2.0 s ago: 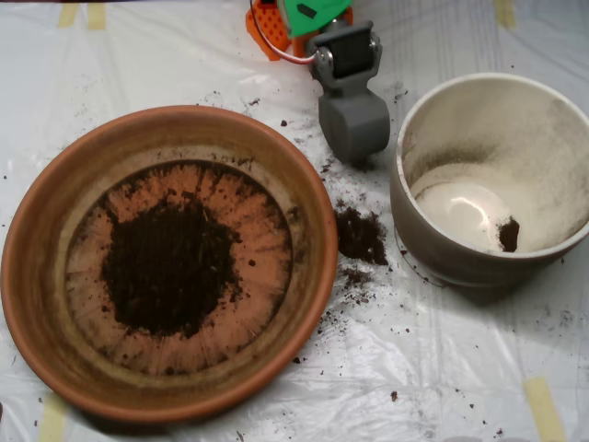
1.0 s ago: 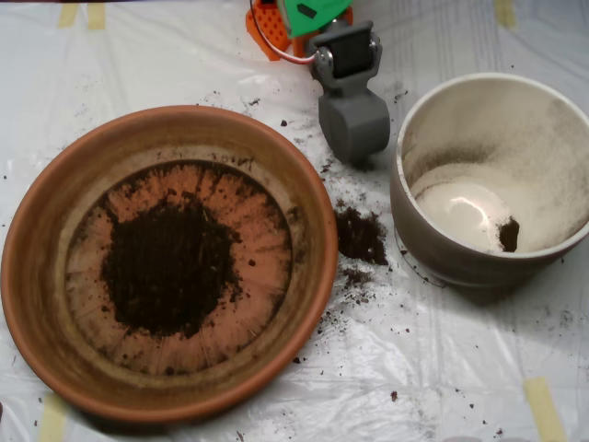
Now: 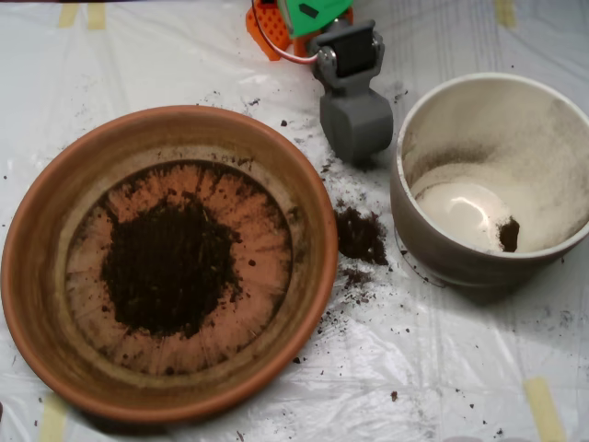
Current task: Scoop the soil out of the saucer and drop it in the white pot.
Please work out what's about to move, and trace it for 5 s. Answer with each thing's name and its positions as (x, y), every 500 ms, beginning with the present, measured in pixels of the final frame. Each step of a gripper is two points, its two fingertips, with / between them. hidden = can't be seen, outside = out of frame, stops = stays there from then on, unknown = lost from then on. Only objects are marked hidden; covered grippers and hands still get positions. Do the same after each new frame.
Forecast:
grey scoop gripper: (360, 157)/(364, 161) (359, 158)/(363, 162) (358, 158)/(362, 162) (354, 153)/(358, 159) (326, 136)/(324, 153) (266, 158)/(226, 192) (206, 180)/(129, 230) (194, 206)/(141, 246) (183, 233)/(152, 261) (193, 223)/(176, 241) (209, 203)/(202, 212)

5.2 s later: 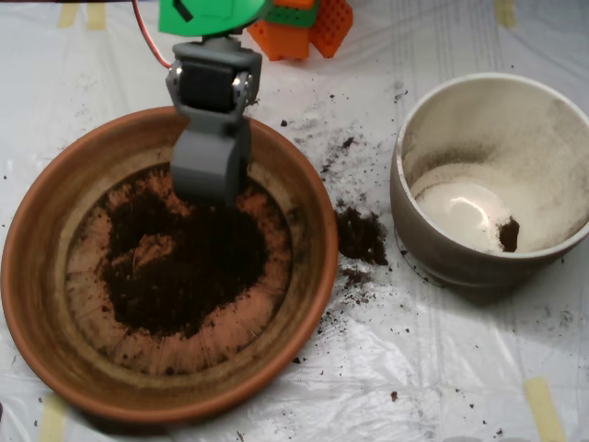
grey scoop gripper: (215, 195)/(213, 201) (330, 179)/(332, 184) (444, 163)/(451, 166) (472, 145)/(550, 178) (468, 138)/(586, 186) (394, 147)/(454, 194) (314, 173)/(324, 228) (257, 206)/(251, 275) (228, 235)/(217, 292) (209, 255)/(204, 277) (210, 220)/(207, 227)

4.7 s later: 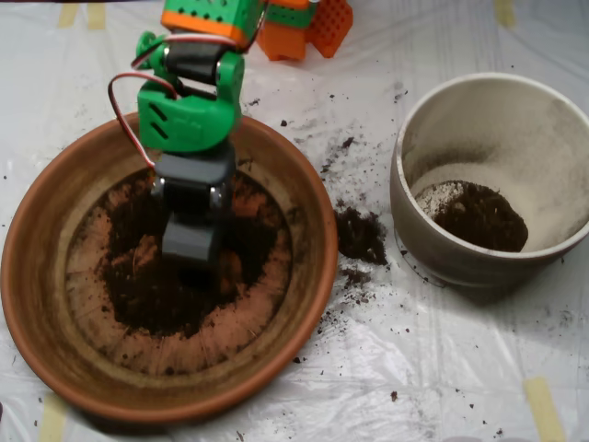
grey scoop gripper: (200, 261)/(197, 268) (217, 192)/(214, 199) (319, 144)/(321, 149) (437, 153)/(444, 157) (456, 144)/(552, 186) (449, 142)/(571, 197) (439, 142)/(557, 189) (258, 163)/(195, 225) (210, 187)/(141, 266) (205, 214)/(143, 315) (193, 260)/(159, 323)

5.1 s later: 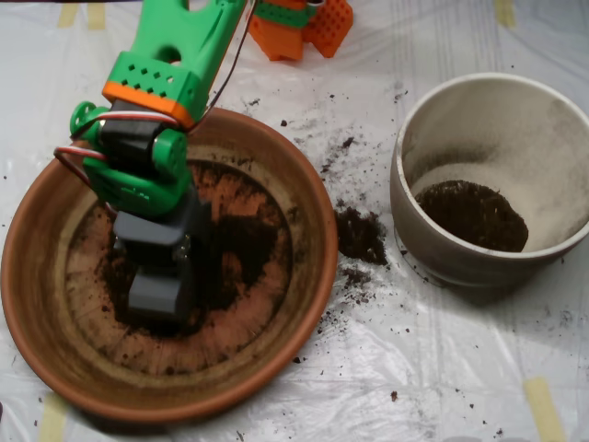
grey scoop gripper: (190, 269)/(162, 324) (190, 272)/(186, 279) (210, 204)/(207, 212) (306, 144)/(308, 149) (437, 154)/(445, 158) (475, 139)/(587, 175) (385, 157)/(439, 207) (295, 175)/(290, 240) (204, 193)/(140, 273) (199, 224)/(128, 316) (171, 254)/(128, 302)

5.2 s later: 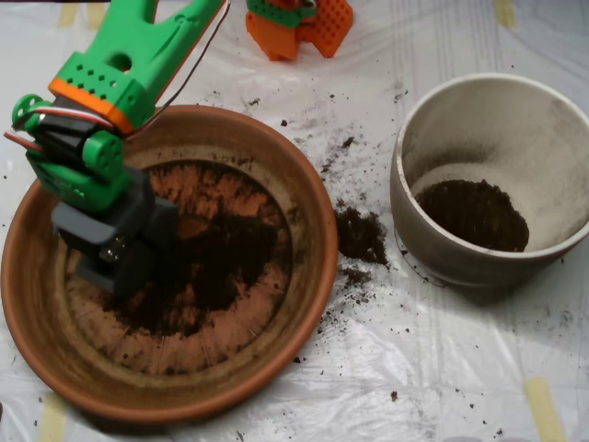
dark soil: (182, 257) (186, 257) (189, 257) (189, 257) (189, 257) (189, 257) (189, 257) (189, 257) (189, 257) (190, 257) (194, 256)
grey scoop gripper: (157, 265)/(130, 291) (203, 233)/(192, 250) (283, 182)/(285, 188) (369, 135)/(374, 139) (449, 132)/(492, 152) (451, 134)/(555, 187) (340, 139)/(372, 197) (222, 161)/(163, 222) (179, 188)/(108, 252) (161, 211)/(116, 257) (170, 218)/(159, 229)

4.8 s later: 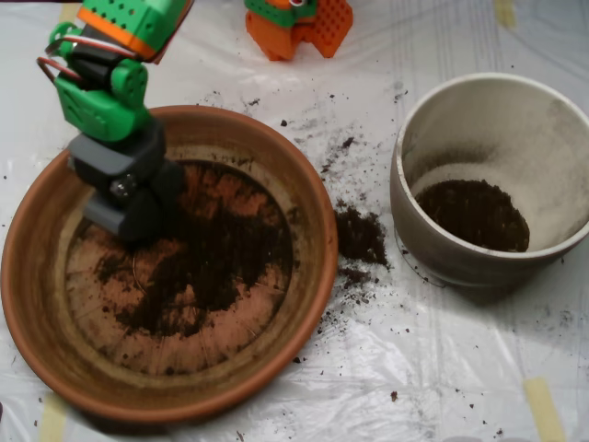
grey scoop gripper: (154, 227)/(140, 239) (193, 206)/(189, 213) (288, 144)/(290, 149) (412, 120)/(459, 145) (431, 130)/(528, 188) (354, 120)/(420, 176) (256, 164)/(254, 211) (243, 203)/(245, 271) (251, 219)/(274, 299) (255, 222)/(274, 284) (255, 244)/(262, 264)

